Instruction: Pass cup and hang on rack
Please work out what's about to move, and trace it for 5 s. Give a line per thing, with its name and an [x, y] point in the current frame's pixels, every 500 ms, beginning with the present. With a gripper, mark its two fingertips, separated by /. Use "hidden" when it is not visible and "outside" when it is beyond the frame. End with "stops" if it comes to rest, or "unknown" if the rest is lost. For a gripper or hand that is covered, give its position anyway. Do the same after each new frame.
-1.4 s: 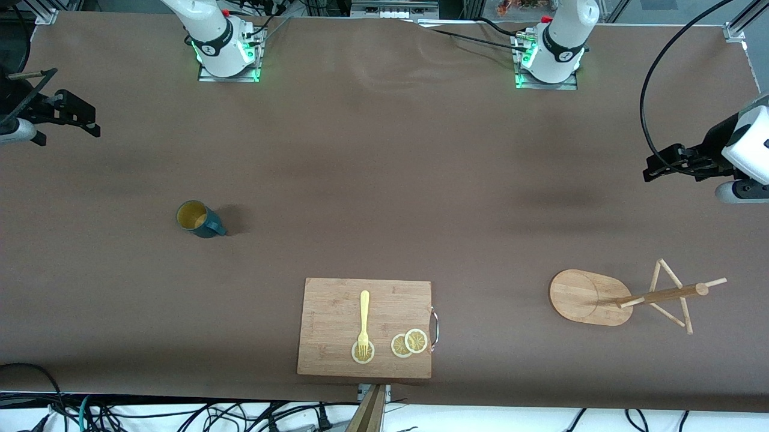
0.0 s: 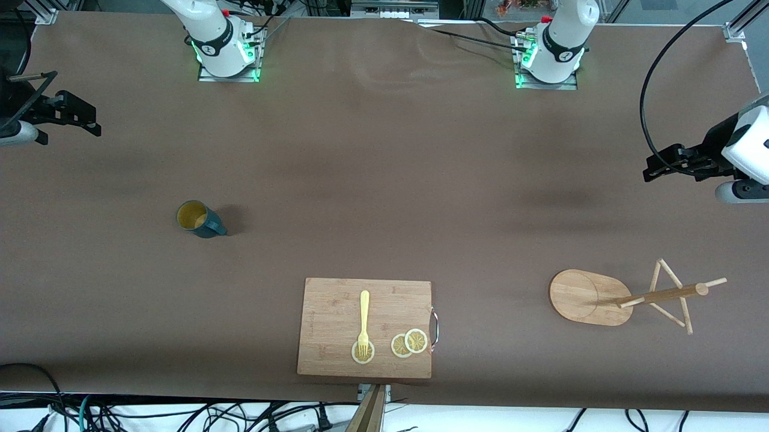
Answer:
teal mug with yellow interior: [201, 220] [201, 220] [201, 220] [201, 220] [202, 220] [204, 221] [258, 215] [320, 208] [400, 192] [406, 196] [406, 196]
robot's left gripper: [646, 176]/[692, 176] [646, 176]/[692, 176] [646, 177]/[692, 176] [646, 177]/[692, 176] [646, 177]/[692, 176] [646, 178]/[692, 177] [649, 179]/[696, 178] [650, 179]/[696, 178] [653, 180]/[699, 178] [653, 179]/[699, 177] [624, 167]/[667, 175]
robot's right gripper: [49, 140]/[97, 132] [66, 155]/[111, 148] [107, 205]/[146, 198] [148, 216]/[181, 212] [171, 218]/[190, 216] [181, 220]/[183, 220] [192, 225]/[193, 225] [297, 205]/[299, 204] [378, 192]/[379, 191] [388, 199]/[389, 199] [378, 200]/[400, 192]

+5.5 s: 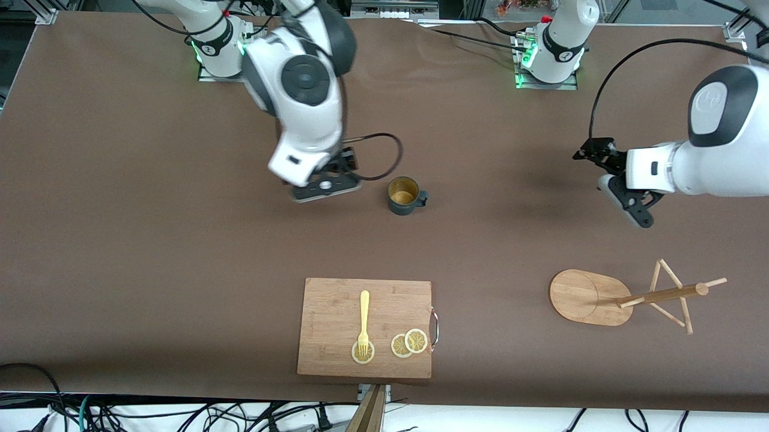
teal mug with yellow interior: [406, 196] [406, 196] [406, 196] [406, 196] [406, 196] [406, 196] [406, 196] [407, 198] [408, 202] [412, 207] [470, 211]
robot's left gripper: [578, 156]/[602, 184] [526, 165]/[535, 198] [484, 169]/[487, 202] [454, 175]/[456, 206] [432, 176]/[434, 206] [429, 181]/[431, 210] [421, 183]/[423, 211] [419, 186]/[420, 211] [416, 196]/[417, 202] [422, 202]/[423, 208] [464, 207]/[467, 213]
robot's right gripper: [304, 184]/[343, 176] [154, 182]/[202, 176] [73, 169]/[119, 161] [72, 172]/[116, 162] [54, 155]/[99, 149] [60, 153]/[105, 146] [65, 155]/[109, 147] stops

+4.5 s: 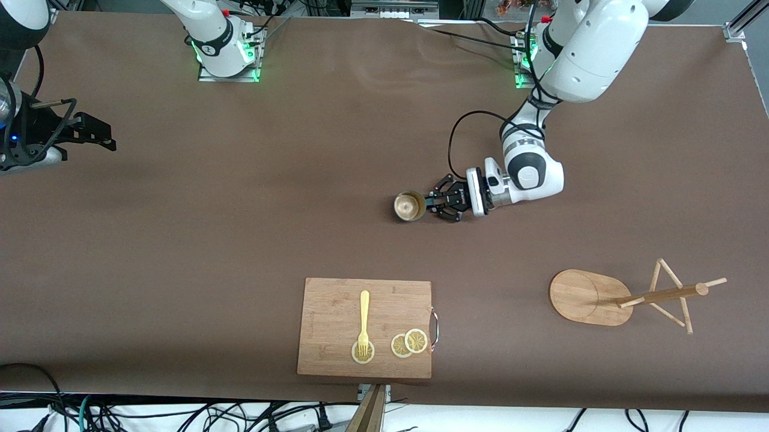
teal mug with yellow interior: [410, 206] [468, 211] [526, 215] [579, 220] [605, 230] [632, 240] [647, 248] [652, 255] [658, 261] [656, 266] [654, 269]
robot's left gripper: [421, 201]/[423, 208] [462, 206]/[464, 213] [533, 199]/[532, 205] [587, 194]/[584, 199] [618, 204]/[612, 208] [630, 215]/[623, 218] [644, 220]/[636, 223] [650, 229]/[641, 231] [655, 235]/[647, 237] [661, 236]/[642, 241] [663, 220]/[630, 228]

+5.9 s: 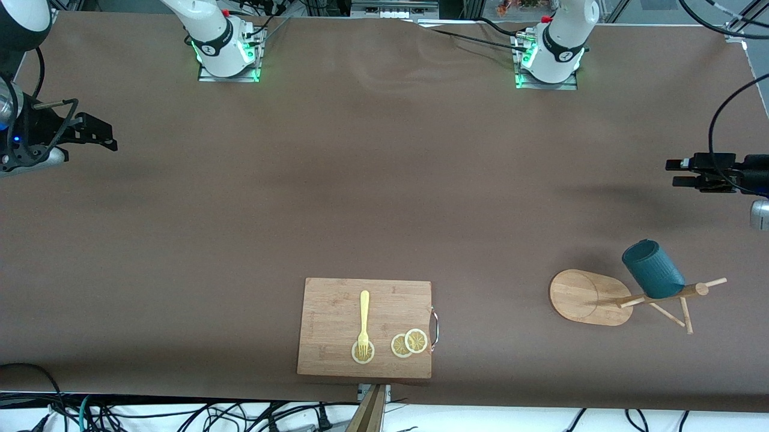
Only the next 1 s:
robot's left gripper: [666, 166]/[673, 180] [660, 172]/[701, 185] [675, 162]/[725, 172]

